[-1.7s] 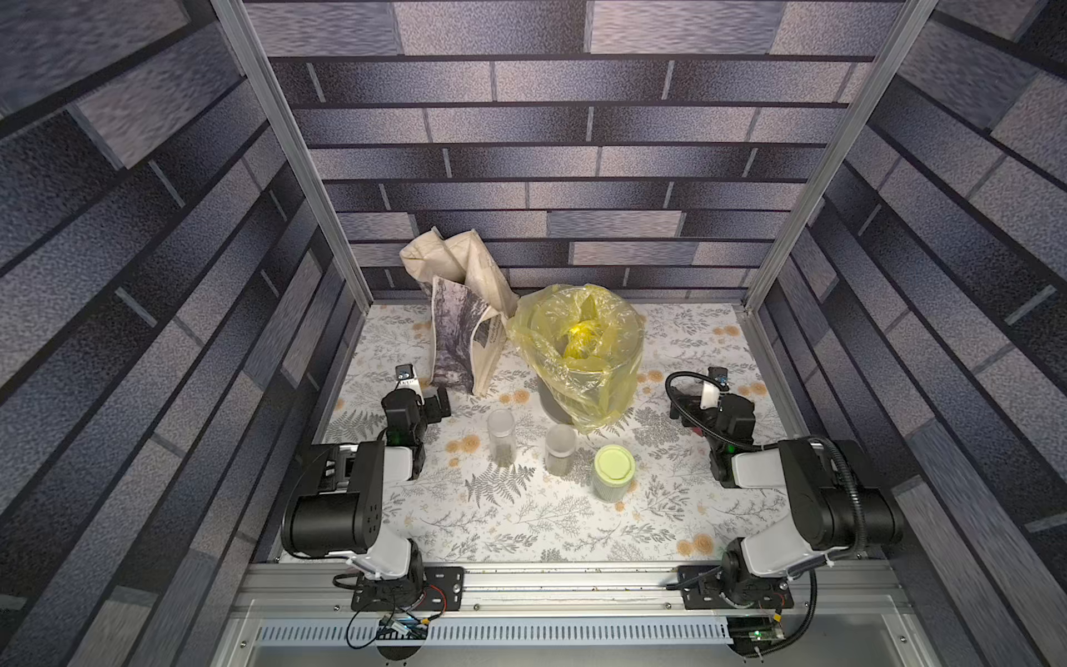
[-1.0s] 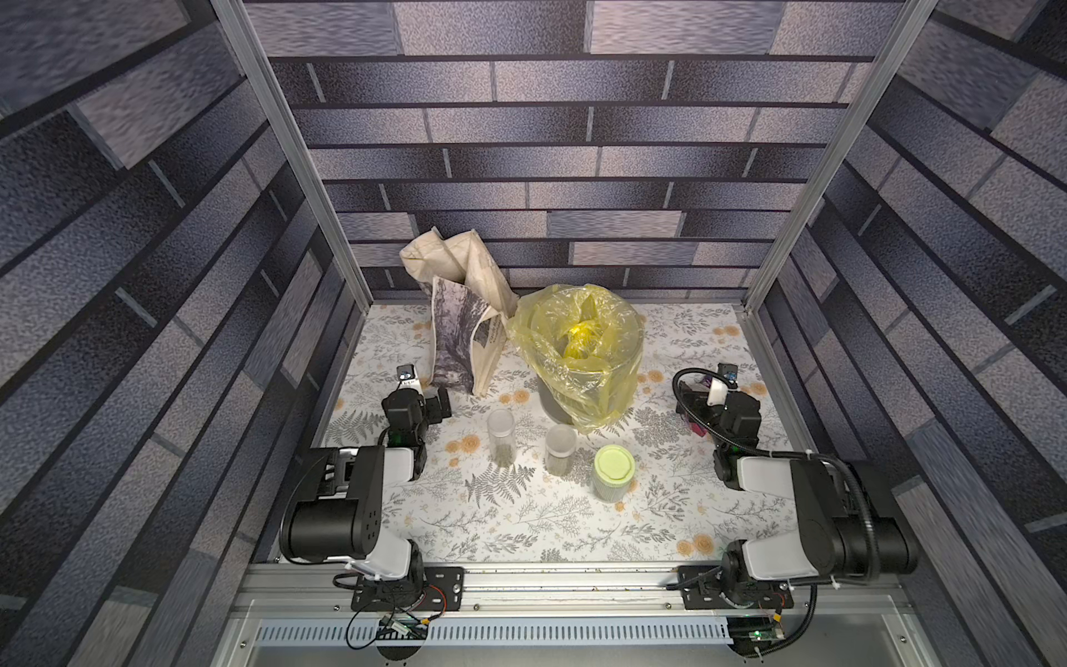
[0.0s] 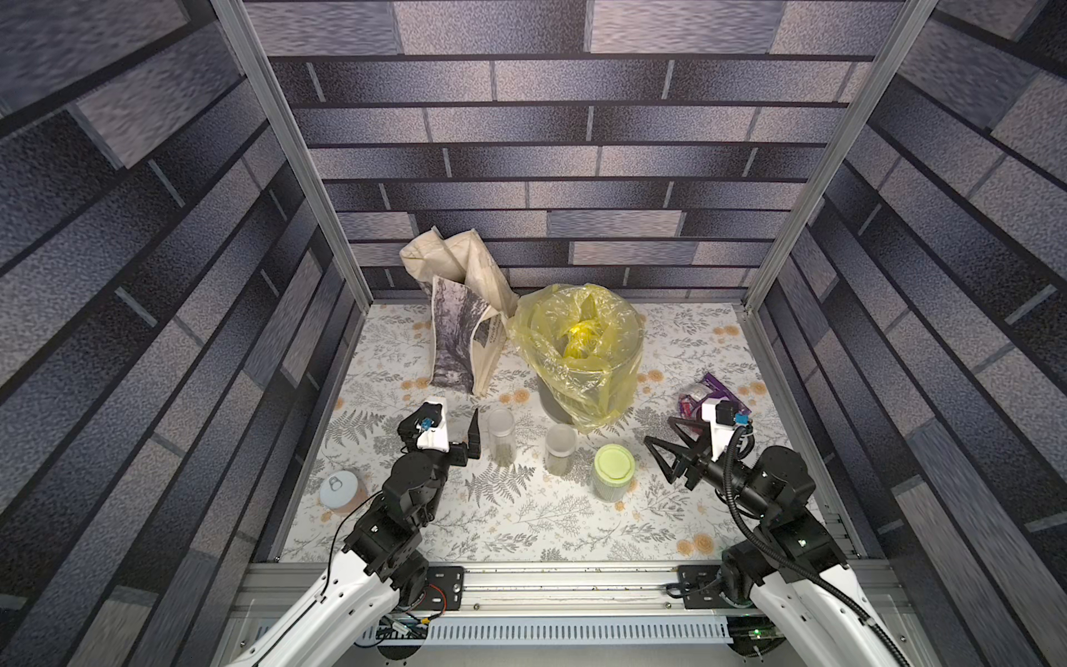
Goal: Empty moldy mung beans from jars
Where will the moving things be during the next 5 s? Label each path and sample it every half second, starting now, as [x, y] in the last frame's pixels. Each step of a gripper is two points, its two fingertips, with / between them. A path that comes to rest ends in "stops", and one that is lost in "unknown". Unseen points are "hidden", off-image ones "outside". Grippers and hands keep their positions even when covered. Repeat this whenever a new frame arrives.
robot's left gripper: [428, 406]/[477, 412] [445, 410]/[492, 423] [450, 411]/[496, 427] [457, 411]/[503, 426] [457, 409]/[503, 423] [460, 405]/[506, 418] [461, 408]/[507, 421] [458, 410]/[504, 423] [459, 410]/[504, 423] [463, 407]/[509, 420] [471, 405]/[516, 419]
robot's right gripper: [644, 440]/[666, 422] [595, 503]/[618, 470] [587, 481]/[618, 448] [591, 469]/[626, 441] [590, 468]/[624, 442] [598, 457]/[632, 437] [609, 440]/[640, 427] [592, 451]/[622, 437] [592, 444]/[621, 430] [606, 431]/[633, 421] [591, 459]/[616, 445]

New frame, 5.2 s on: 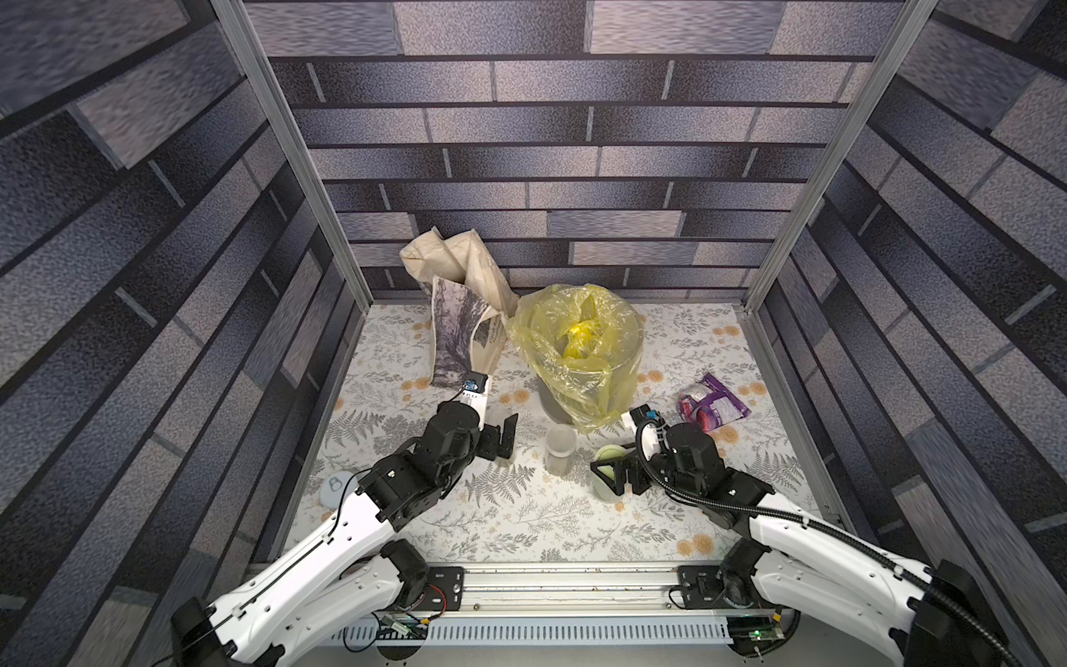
light green lid: [614, 464] [614, 464] [617, 459] [622, 456] [624, 448] [621, 421] [617, 405] [616, 401] [621, 399] stops
clear ribbed jar with mung beans: [612, 477] [612, 477] [613, 476] [614, 475] [614, 469] [606, 445] [599, 429] stops
robot's left gripper: [471, 405]/[516, 418] [472, 405]/[517, 419] [473, 406]/[517, 419] [477, 406]/[521, 419] [505, 406]/[544, 431] [534, 409]/[567, 446] [569, 408]/[597, 451] [594, 403]/[620, 448] stops
robot's right gripper: [591, 467]/[617, 451] [595, 476]/[624, 456] [595, 467]/[622, 449] [602, 468]/[628, 451] [606, 458]/[630, 440] [601, 429]/[624, 408] [596, 419]/[619, 397] [594, 415]/[615, 393] [601, 414]/[621, 391] stops

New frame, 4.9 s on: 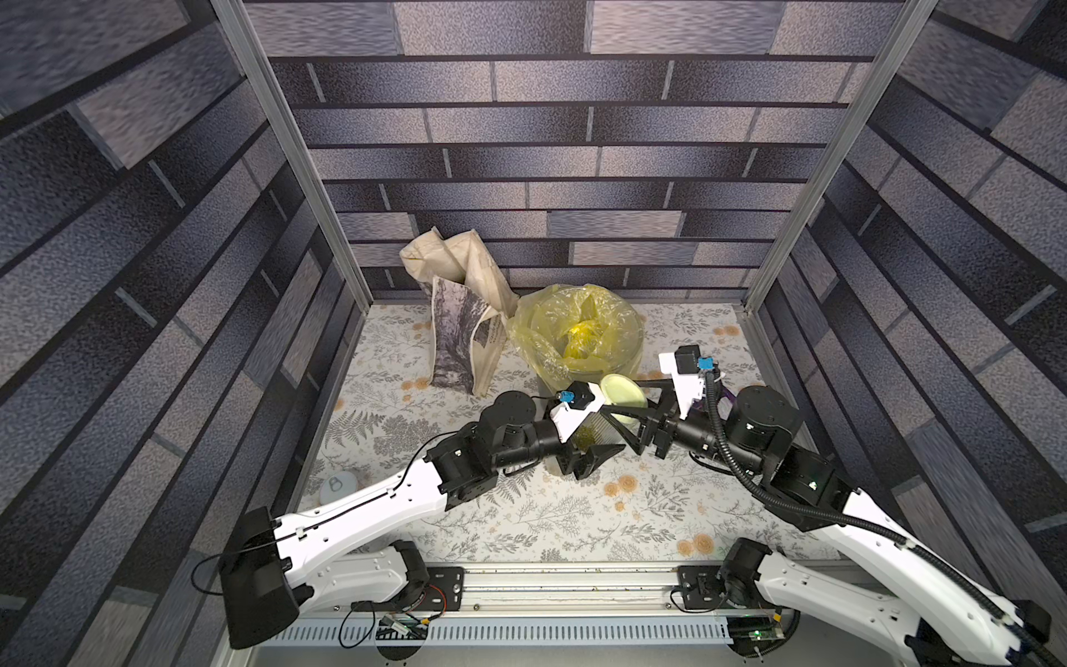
light green lid: [624, 395] [619, 394] [612, 394] [609, 395] [602, 392] stops
clear ribbed jar with mung beans: [597, 422] [594, 420] [587, 422] [584, 424] [579, 420] stops
robot's left gripper: [601, 405]/[622, 444] [598, 404]/[617, 443] [594, 407]/[611, 446] [592, 409]/[608, 449] [583, 405]/[604, 442] stops
robot's right gripper: [602, 409]/[622, 386] [599, 407]/[619, 384] [595, 409]/[613, 383] [593, 411]/[614, 378] [601, 403]/[625, 373] [587, 399]/[607, 376] stops

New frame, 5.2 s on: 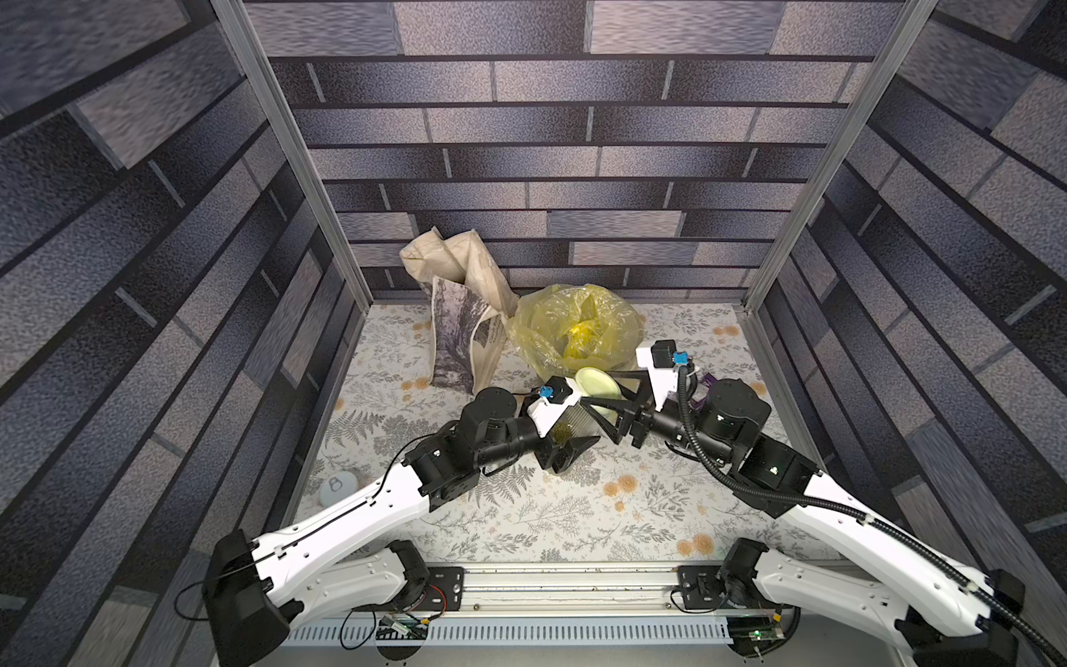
robot's left gripper: [576, 402]/[599, 439] [575, 403]/[595, 440] [579, 413]/[591, 452] [577, 420]/[588, 459] [576, 419]/[589, 459] [570, 408]/[590, 448] [567, 403]/[590, 441] [566, 404]/[589, 441] [562, 401]/[584, 437] [566, 407]/[580, 445] [567, 412]/[580, 450]
robot's right gripper: [584, 398]/[604, 376] [582, 404]/[599, 378] [581, 416]/[592, 383] [582, 423]/[591, 389] [578, 429]/[587, 387] [581, 416]/[594, 381] [581, 405]/[598, 374] [577, 400]/[591, 376] [572, 401]/[584, 378] [572, 409]/[577, 381] [572, 415]/[576, 383]

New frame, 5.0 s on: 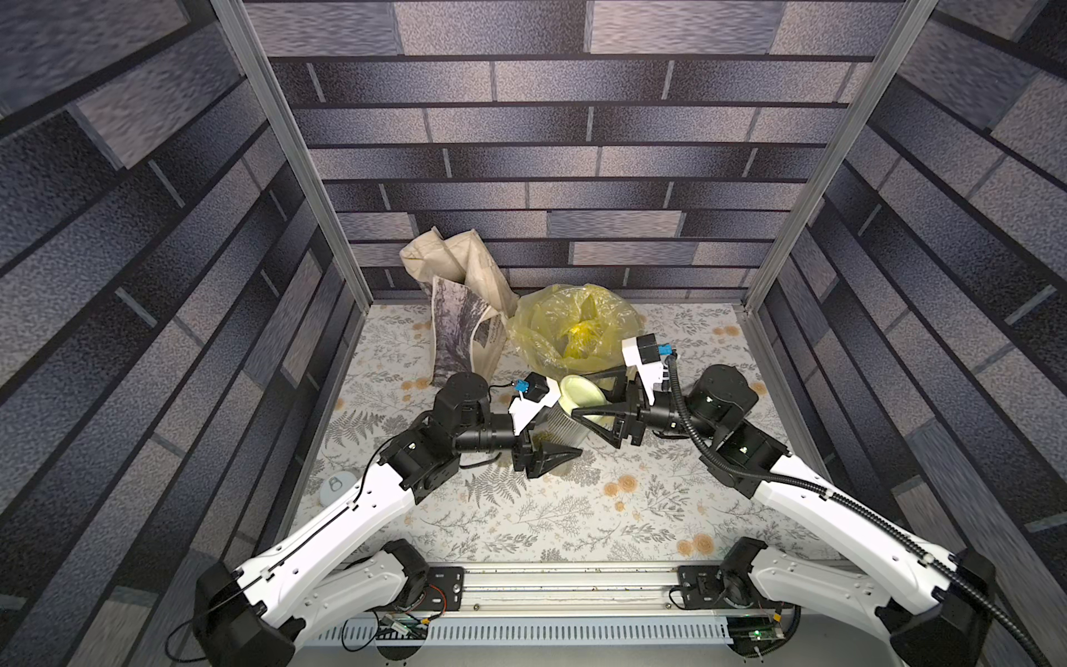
light green lid: [584, 397] [581, 391] [579, 386] [582, 385] [582, 381] [582, 379] [580, 378] [577, 377] [566, 374] stops
clear ribbed jar with mung beans: [560, 424] [560, 420] [560, 415] [562, 414] [562, 410] [562, 410] [560, 409] [558, 407] [549, 404] stops
robot's left gripper: [567, 412]/[580, 450] [561, 400]/[582, 438] [558, 396]/[583, 432] [557, 395]/[584, 430] [555, 391]/[583, 425] [555, 391]/[584, 425] [556, 391]/[585, 426] [554, 389]/[581, 423] stops
robot's right gripper: [572, 415]/[576, 383] [578, 403]/[591, 371] [588, 389]/[604, 364] [583, 392]/[600, 369] [577, 396]/[596, 374] [569, 397]/[586, 377] [568, 397]/[586, 376] [569, 399]/[583, 377] [565, 404]/[572, 380] [567, 410]/[574, 381] [576, 403]/[586, 374]

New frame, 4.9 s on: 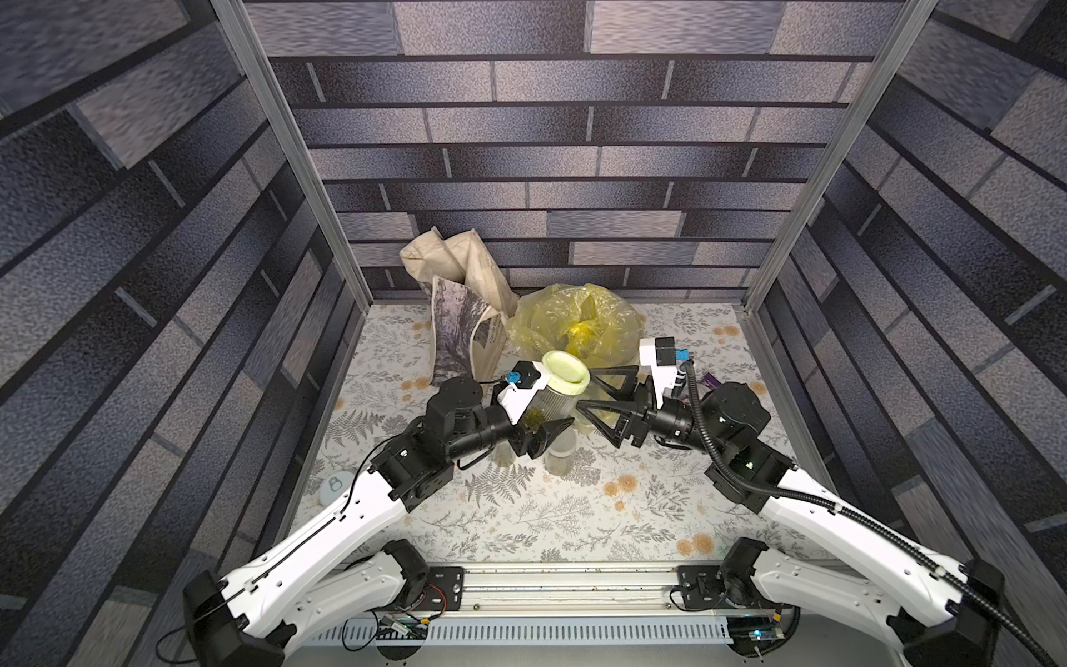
light green lid: [565, 372] [574, 375] [582, 381] [582, 383] [580, 384] [590, 375] [630, 361] [661, 365] [658, 377] [655, 384] [655, 387]
robot's right gripper: [578, 405]/[586, 375] [571, 397]/[583, 371] [567, 394]/[581, 368] [569, 392]/[582, 368] [570, 392]/[578, 369] [584, 377]/[592, 356] [621, 356]/[633, 339] [656, 356]/[667, 359] [644, 368]/[659, 377] [643, 373]/[660, 384] [644, 379]/[668, 391]

